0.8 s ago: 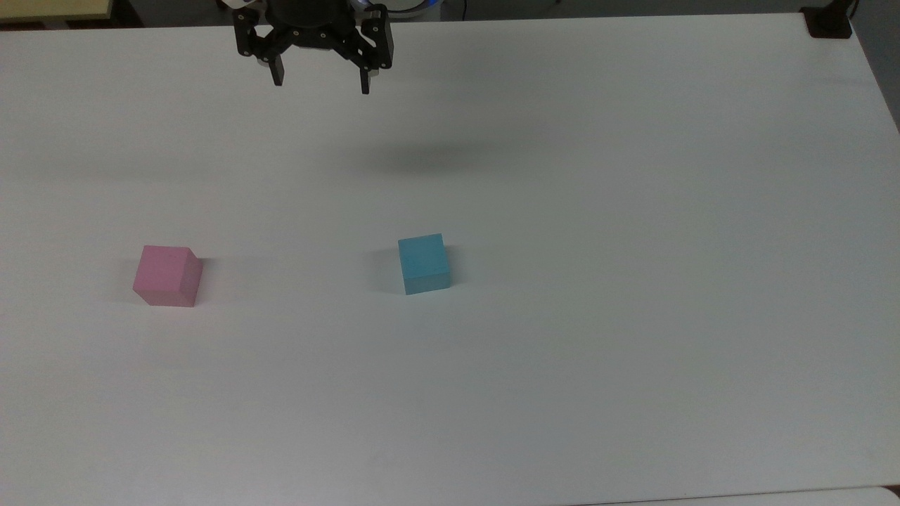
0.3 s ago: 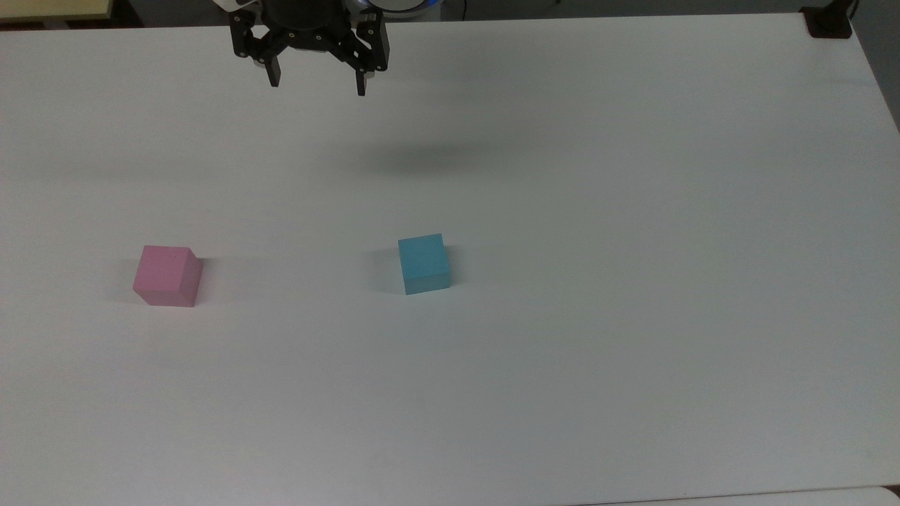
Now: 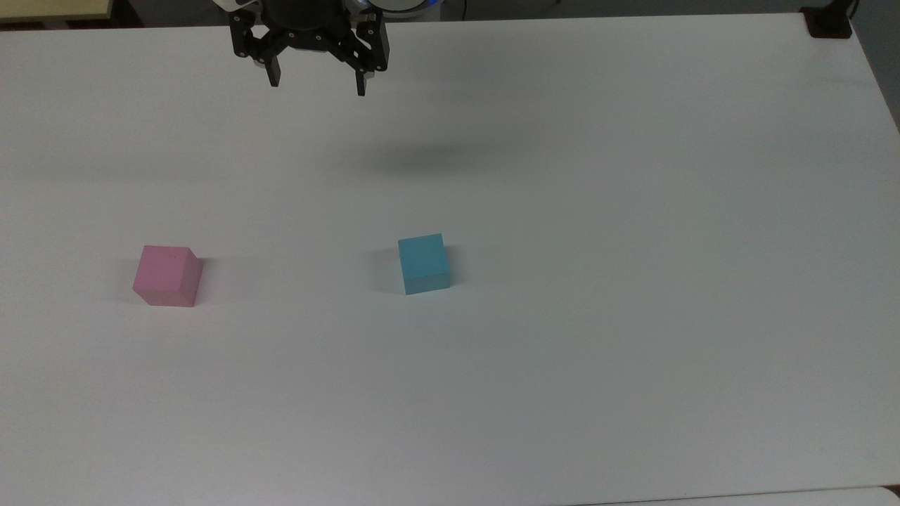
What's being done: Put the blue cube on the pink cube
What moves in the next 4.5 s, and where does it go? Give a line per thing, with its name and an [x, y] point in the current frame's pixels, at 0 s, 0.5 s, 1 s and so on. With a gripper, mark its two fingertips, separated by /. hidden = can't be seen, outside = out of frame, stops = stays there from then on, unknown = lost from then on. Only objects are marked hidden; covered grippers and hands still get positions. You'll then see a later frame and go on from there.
blue cube: [423, 264] [423, 264] [423, 264] [423, 264] [425, 265] [356, 259] [222, 249] [156, 255] [149, 262] [149, 263]
gripper: [278, 80]/[356, 88] [298, 96]/[374, 101] [365, 185]/[435, 184] [391, 249]/[455, 246] [398, 266]/[456, 262] [364, 266]/[406, 266] [183, 242]/[229, 246] [126, 258]/[172, 263] [118, 250]/[189, 258] [138, 184]/[214, 191]

